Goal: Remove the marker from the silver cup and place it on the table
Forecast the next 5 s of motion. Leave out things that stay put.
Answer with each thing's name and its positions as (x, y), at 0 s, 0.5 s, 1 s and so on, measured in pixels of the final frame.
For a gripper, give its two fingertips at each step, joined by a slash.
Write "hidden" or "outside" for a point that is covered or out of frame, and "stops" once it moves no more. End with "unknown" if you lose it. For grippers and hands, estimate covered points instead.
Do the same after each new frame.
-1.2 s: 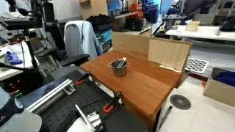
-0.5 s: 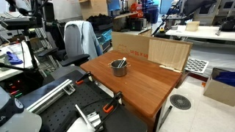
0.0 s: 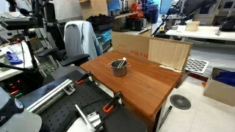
white marker with black cap: (120, 65) (120, 65) (120, 65) (120, 65) (120, 65) (120, 65) (120, 65) (120, 65) (121, 63) (124, 55) (131, 52)
gripper: (50, 32)/(41, 28) (70, 33)/(62, 30) (96, 42)/(88, 38) (113, 52)/(104, 47) (122, 58)/(114, 53) (128, 63)/(119, 59) (128, 63)/(120, 59) (126, 62)/(123, 61) (126, 61)/(124, 61) (129, 46)/(127, 46) (138, 44)/(136, 43)

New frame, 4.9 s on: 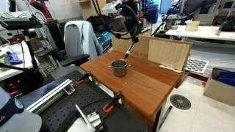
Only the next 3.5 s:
white marker with black cap: (130, 49) (134, 68) (137, 84) (139, 86) (139, 87) (138, 85) (136, 83) (134, 80)
gripper: (137, 42)/(135, 41) (144, 60)/(142, 58) (146, 79)/(143, 77) (149, 80)/(146, 78) (148, 86)/(146, 84) (152, 85)/(144, 80) (155, 71)/(144, 65) (155, 50)/(143, 46)

